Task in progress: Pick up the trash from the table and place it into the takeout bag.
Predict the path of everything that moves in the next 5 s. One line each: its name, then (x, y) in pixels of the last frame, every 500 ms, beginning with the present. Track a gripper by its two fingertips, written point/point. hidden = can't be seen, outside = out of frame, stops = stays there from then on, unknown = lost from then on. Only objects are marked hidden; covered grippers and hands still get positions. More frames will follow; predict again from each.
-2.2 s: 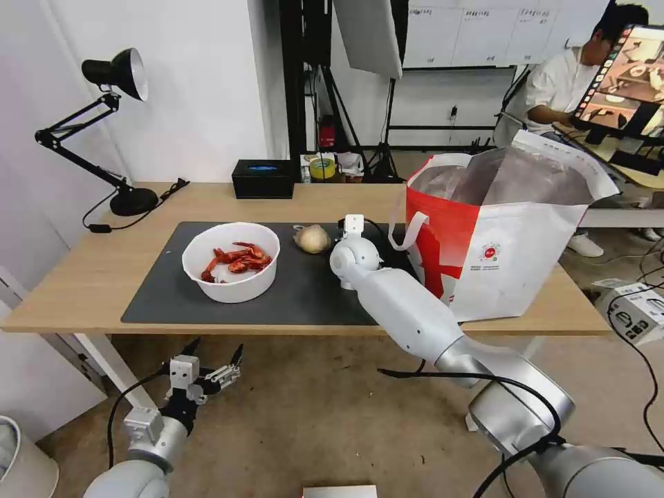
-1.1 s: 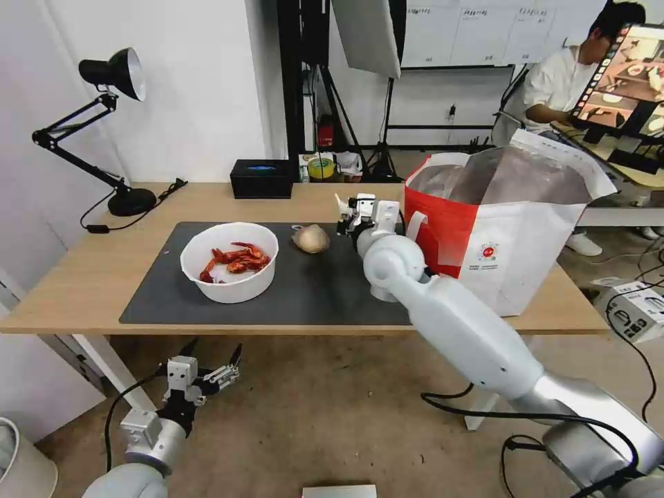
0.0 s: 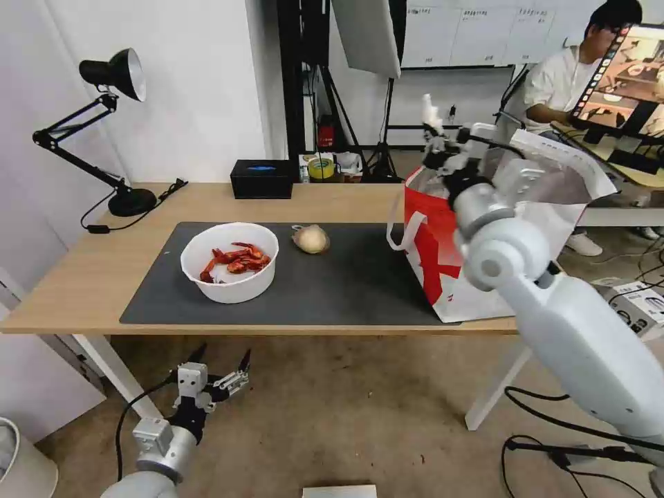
crumpled white tissue: (431, 114) (477, 139) hidden hidden hidden hidden hidden hidden hidden hidden hidden
robot's right gripper: (427, 124)/(427, 124) (473, 148)/(473, 148) (499, 159)/(475, 155) (513, 165)/(464, 158) (466, 141)/(419, 141) (412, 198)/(367, 216) (421, 251)/(374, 269) (434, 305)/(386, 314) (440, 333)/(393, 339) (439, 332)/(392, 339) (434, 327)/(387, 334)

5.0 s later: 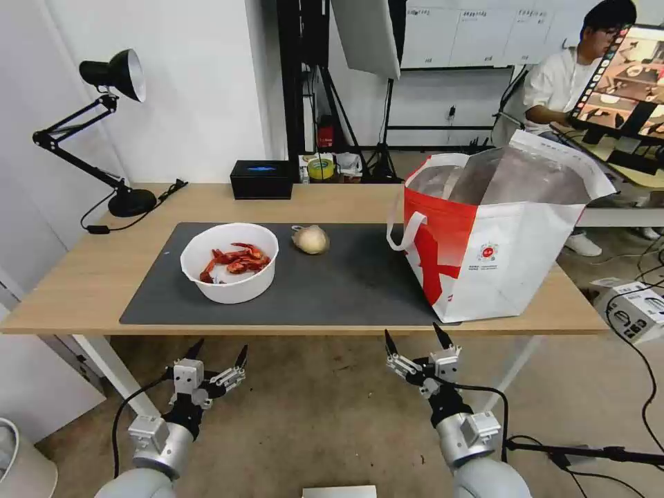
bun in clear plastic bag: (311, 239) (311, 239) (311, 239) (311, 239) (311, 239) (310, 239) (310, 239) (310, 237) (313, 234) (321, 205) (373, 145)
robot's right gripper: (434, 327)/(387, 334) (402, 273)/(360, 283) (365, 229)/(325, 239) (341, 212)/(304, 219) (326, 216)/(291, 223) (323, 225)/(289, 234) (326, 232)/(293, 241) (325, 235)/(299, 242) (320, 238)/(310, 241) (321, 210)/(318, 211) (362, 148)/(359, 149)

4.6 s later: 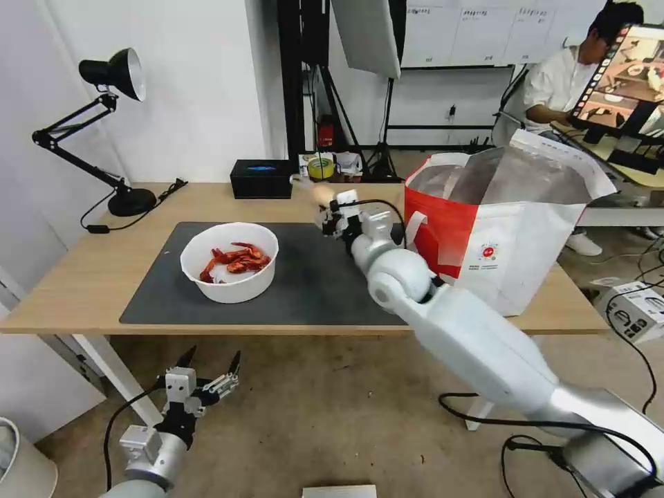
bun in clear plastic bag: (323, 198) (386, 132) (491, 113) (501, 141) (476, 183) hidden hidden hidden hidden hidden hidden
robot's left gripper: (194, 349)/(240, 353) (198, 353)/(245, 358) (204, 349)/(250, 354) (206, 348)/(253, 354) (207, 349)/(255, 355) (207, 349)/(254, 355) (207, 348)/(255, 354) (203, 347)/(251, 353) (201, 348)/(251, 353) (198, 349)/(249, 355) (197, 352)/(247, 357)
robot's right gripper: (323, 202)/(320, 203) (391, 127)/(387, 128) (489, 110)/(485, 111) (516, 134)/(500, 135) (535, 139)/(487, 143) (541, 145)/(482, 150) (512, 146)/(456, 154) (462, 183)/(408, 200) (449, 258)/(399, 273) (457, 313)/(408, 319) (455, 329)/(406, 334)

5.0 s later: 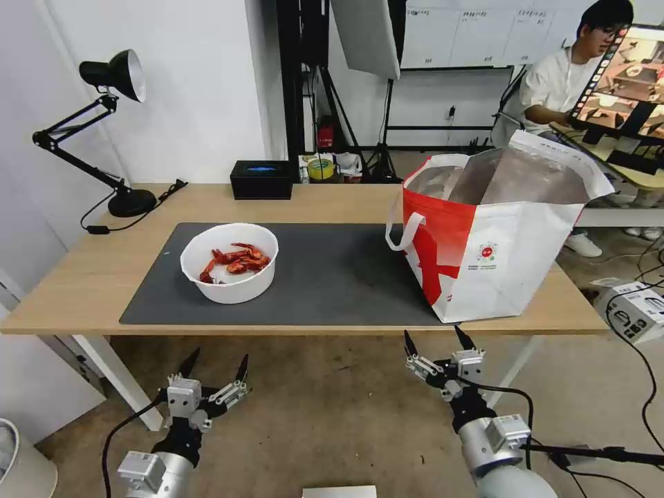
white bowl with crayfish shells: (230, 262) (230, 262) (230, 262) (230, 262) (230, 262) (230, 262) (230, 262) (230, 262) (230, 261) (236, 260) (265, 226)
robot's left gripper: (197, 352)/(247, 357) (190, 347)/(240, 352) (150, 288)/(202, 291) (160, 244)/(207, 241) (143, 254)/(187, 246) (165, 262)/(206, 251) (173, 265)/(212, 254) (180, 267)/(212, 260) (194, 269)/(205, 267) (198, 263)/(198, 263) (213, 225)/(213, 225)

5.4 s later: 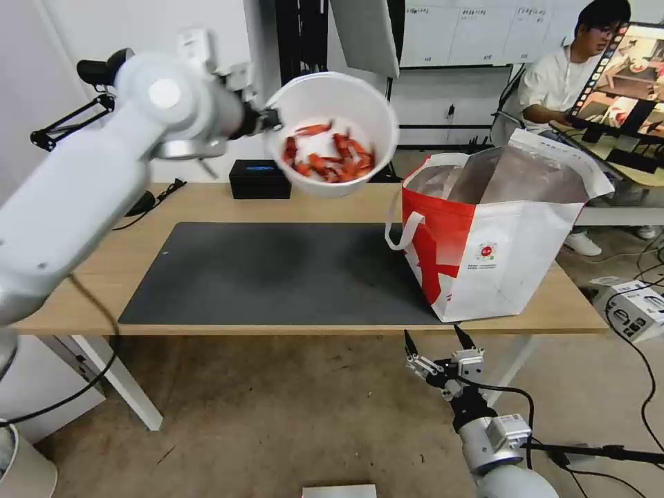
white bowl with crayfish shells: (331, 134) (419, 117) (458, 125) (472, 144) (476, 158) (481, 174) (459, 204) (450, 216) stops
robot's left gripper: (275, 127)/(276, 127) (368, 102)/(368, 102) (401, 106)/(402, 106) (422, 131)/(422, 131) (427, 134)/(427, 134) (431, 151)/(441, 153) (403, 149)/(439, 158) (341, 154)/(388, 162) (260, 191)/(303, 196) (179, 242)/(225, 243) (136, 287)/(186, 282)

